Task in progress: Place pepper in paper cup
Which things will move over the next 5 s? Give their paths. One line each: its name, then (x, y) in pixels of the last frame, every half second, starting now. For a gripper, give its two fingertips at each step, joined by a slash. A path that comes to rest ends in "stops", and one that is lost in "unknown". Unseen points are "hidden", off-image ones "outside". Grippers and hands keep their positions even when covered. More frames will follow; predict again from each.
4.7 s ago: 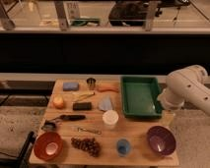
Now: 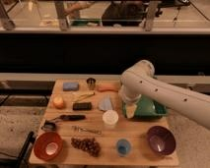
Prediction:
robot's right gripper: (129, 115)/(119, 94) (125, 113)/(115, 92) (125, 111)/(115, 91) (123, 109)/(114, 89) (123, 108)/(114, 87) (122, 106)/(114, 86) (123, 105)/(115, 85) (122, 104)/(115, 84) (123, 103)/(115, 83) (124, 101)/(117, 82) (124, 100)/(116, 81)

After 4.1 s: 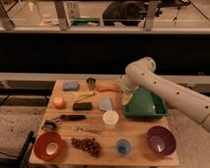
robot's right gripper: (123, 102)/(116, 83) (124, 101)/(117, 82) (123, 100)/(116, 80) (120, 100)/(113, 80) (116, 98)/(109, 80) (114, 95)/(106, 77) (109, 93)/(101, 76) (107, 92)/(100, 75) (108, 93)/(103, 76) (108, 91)/(103, 75) (105, 91)/(102, 75)

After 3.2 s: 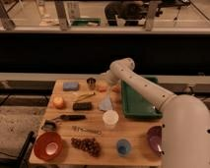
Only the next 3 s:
robot's right gripper: (107, 92)/(100, 75) (107, 92)/(101, 75) (109, 92)/(104, 76) (106, 91)/(103, 74) (104, 92)/(101, 76) (102, 92)/(100, 79) (102, 92)/(100, 80)

